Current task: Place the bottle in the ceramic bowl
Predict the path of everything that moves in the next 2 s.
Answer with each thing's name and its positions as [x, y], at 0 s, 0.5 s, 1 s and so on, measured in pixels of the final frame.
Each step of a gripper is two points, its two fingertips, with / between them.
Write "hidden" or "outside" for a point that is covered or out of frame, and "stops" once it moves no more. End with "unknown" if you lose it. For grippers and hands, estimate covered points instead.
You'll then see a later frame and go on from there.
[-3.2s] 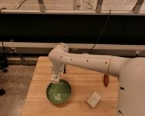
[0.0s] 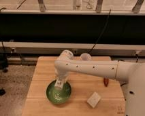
clear plastic bottle with white label: [59, 84] [59, 85] [58, 88] [58, 89] [59, 90]
robot gripper: [56, 80]/[65, 83] [56, 81]/[65, 83] [55, 84]/[63, 86] [55, 84]/[64, 87] [52, 81]/[67, 87]

